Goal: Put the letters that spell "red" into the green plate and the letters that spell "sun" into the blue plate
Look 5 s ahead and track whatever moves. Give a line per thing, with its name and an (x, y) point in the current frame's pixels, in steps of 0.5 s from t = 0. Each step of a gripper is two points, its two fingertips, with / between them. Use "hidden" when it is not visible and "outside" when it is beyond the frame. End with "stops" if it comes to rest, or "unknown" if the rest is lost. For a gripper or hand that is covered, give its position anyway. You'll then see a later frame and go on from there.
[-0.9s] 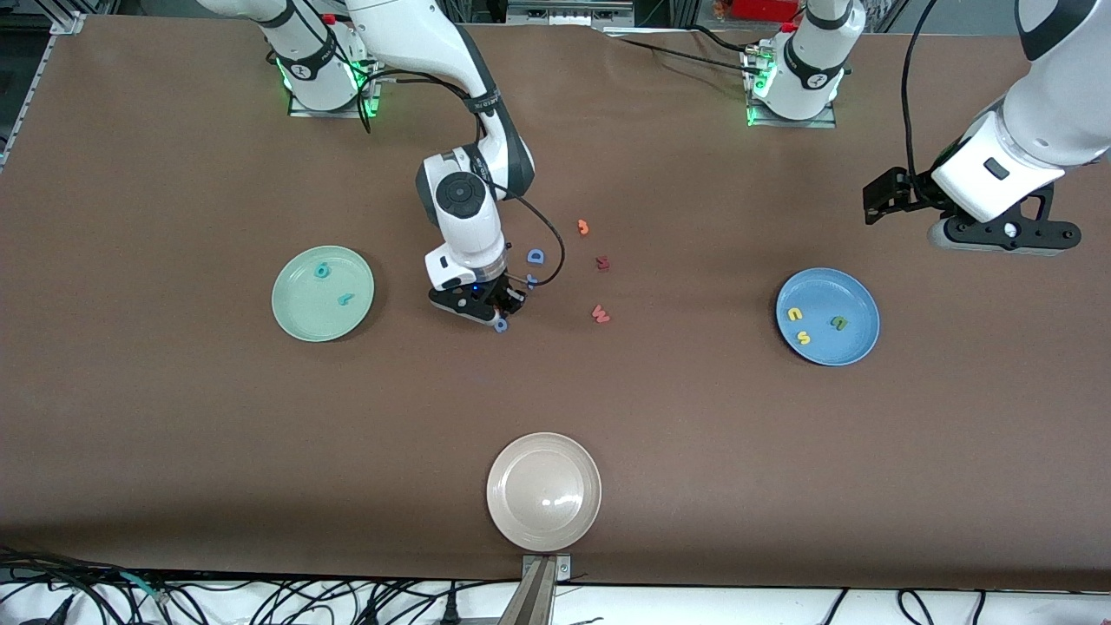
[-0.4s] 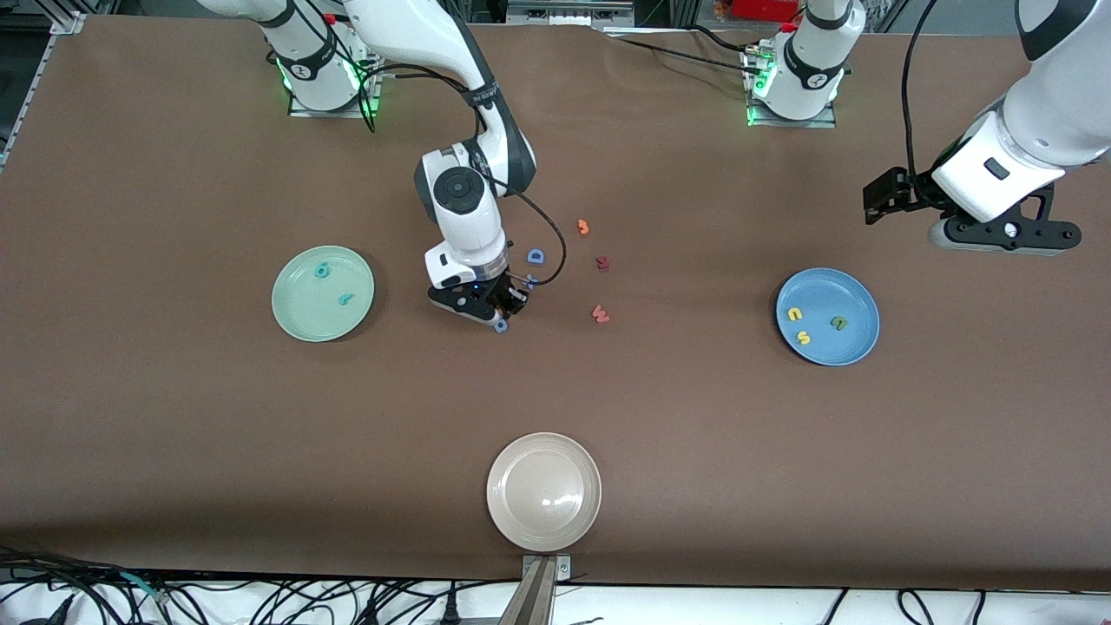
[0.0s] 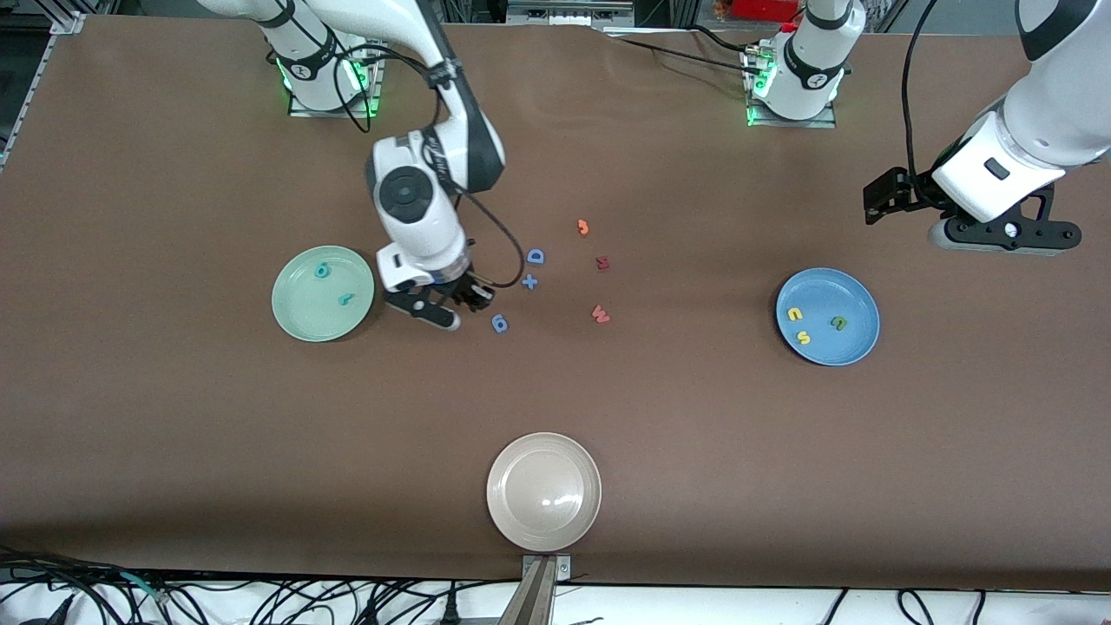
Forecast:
robot's right gripper: (459, 301)/(472, 306) (340, 281)/(355, 285) (264, 287)/(279, 289) (280, 301)/(293, 303) (291, 309)/(304, 310) (286, 308)/(310, 311) (258, 300)/(299, 305) (204, 290)/(250, 292) (175, 282)/(226, 282) (173, 271)/(227, 277) (177, 268)/(232, 277)

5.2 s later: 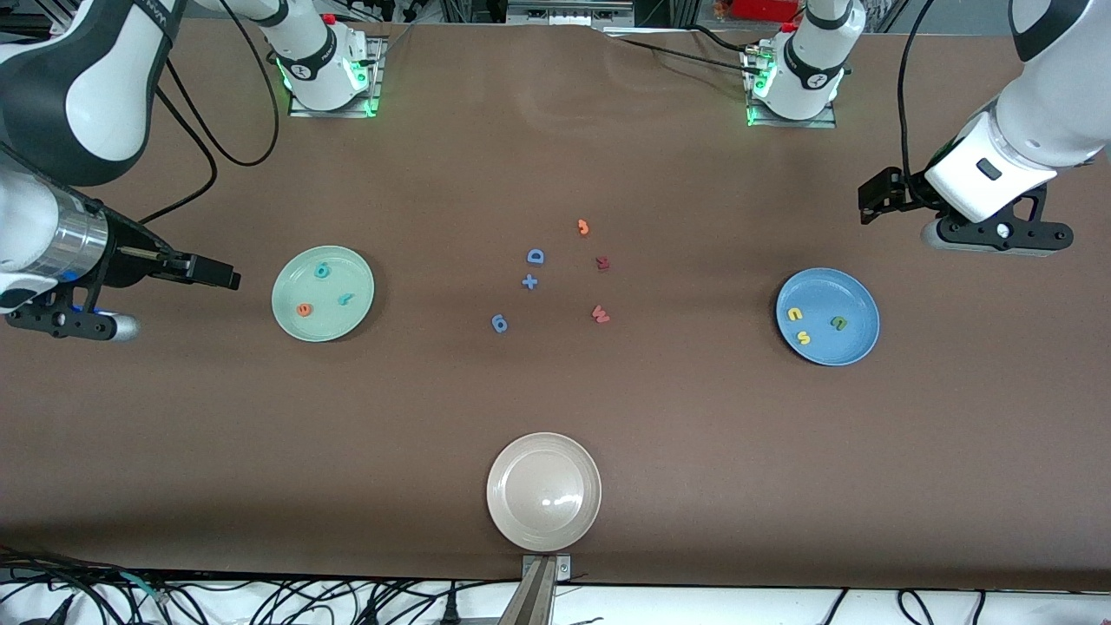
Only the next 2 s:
robot's right gripper: (178, 273)/(235, 281) (157, 270)/(217, 275) (132, 276)/(194, 280) (134, 277)/(194, 281) (122, 285)/(183, 289)

